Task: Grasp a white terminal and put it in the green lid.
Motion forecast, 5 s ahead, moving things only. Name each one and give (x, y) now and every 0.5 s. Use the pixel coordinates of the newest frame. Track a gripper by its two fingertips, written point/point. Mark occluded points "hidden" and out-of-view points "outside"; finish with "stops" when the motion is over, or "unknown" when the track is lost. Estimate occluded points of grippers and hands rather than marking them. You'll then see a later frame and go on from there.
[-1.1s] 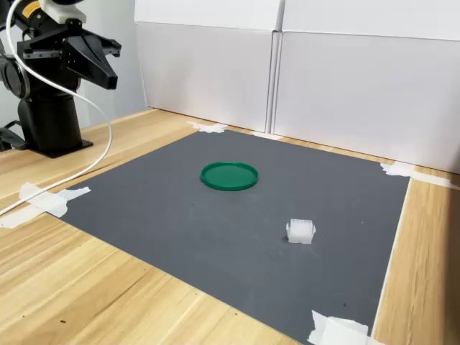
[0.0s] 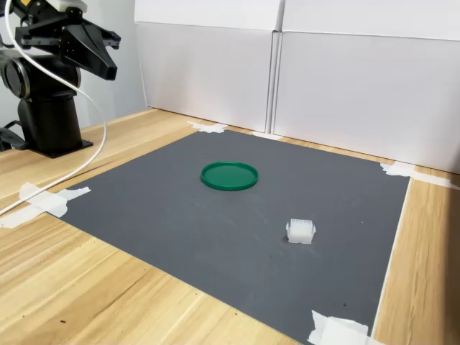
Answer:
black robot gripper: (111, 75)/(114, 73) (140, 71)/(143, 68) (179, 77)/(183, 74) (225, 80)/(228, 77) (268, 87)/(270, 84) (291, 114)/(291, 110) (308, 151)/(307, 145) (312, 194)/(310, 186) (310, 220)/(307, 206) (307, 243)/(305, 225) (305, 245)/(303, 229)

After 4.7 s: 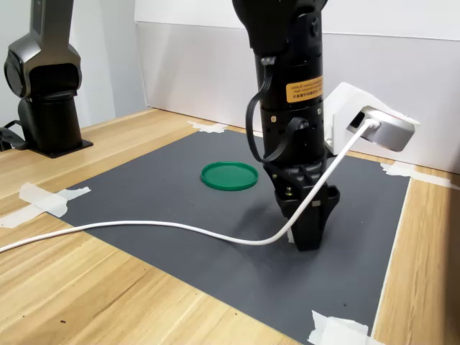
white terminal: (300, 231) (297, 230) (288, 210) (265, 156) (244, 114) (226, 151) (216, 172) stops
black robot gripper: (308, 248)/(306, 230) (303, 242)/(301, 229) (292, 219)/(289, 210) (270, 163)/(266, 157) (248, 120)/(243, 116) (230, 156)/(225, 152) (237, 159)/(228, 150) (266, 87)/(279, 77) outside outside (107, 36)/(111, 34)

